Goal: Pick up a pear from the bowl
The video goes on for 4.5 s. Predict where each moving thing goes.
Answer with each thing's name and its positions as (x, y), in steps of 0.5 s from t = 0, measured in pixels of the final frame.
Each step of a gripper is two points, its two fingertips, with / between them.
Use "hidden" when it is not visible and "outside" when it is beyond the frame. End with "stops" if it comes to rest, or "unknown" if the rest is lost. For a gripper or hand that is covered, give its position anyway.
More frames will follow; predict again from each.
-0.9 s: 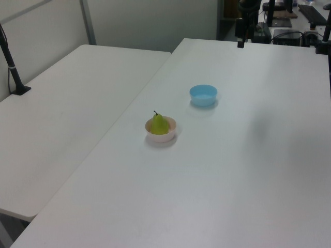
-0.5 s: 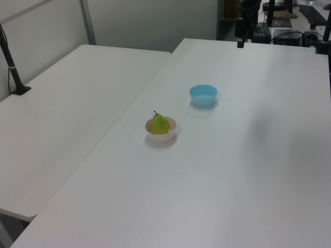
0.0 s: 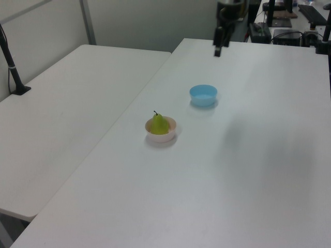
green pear: (159, 126) (159, 126) (159, 126) (159, 126) (159, 126) (156, 115) (183, 100) (215, 95) (228, 105) (232, 110)
gripper: (227, 47)/(219, 56) (184, 76)/(176, 86) (166, 109)/(158, 121) (163, 118)/(156, 129) (162, 119)/(156, 130) (159, 112)/(153, 123) (178, 93)/(173, 102) (216, 90)/(215, 99) (227, 100)/(227, 110) (232, 100)/(233, 112)

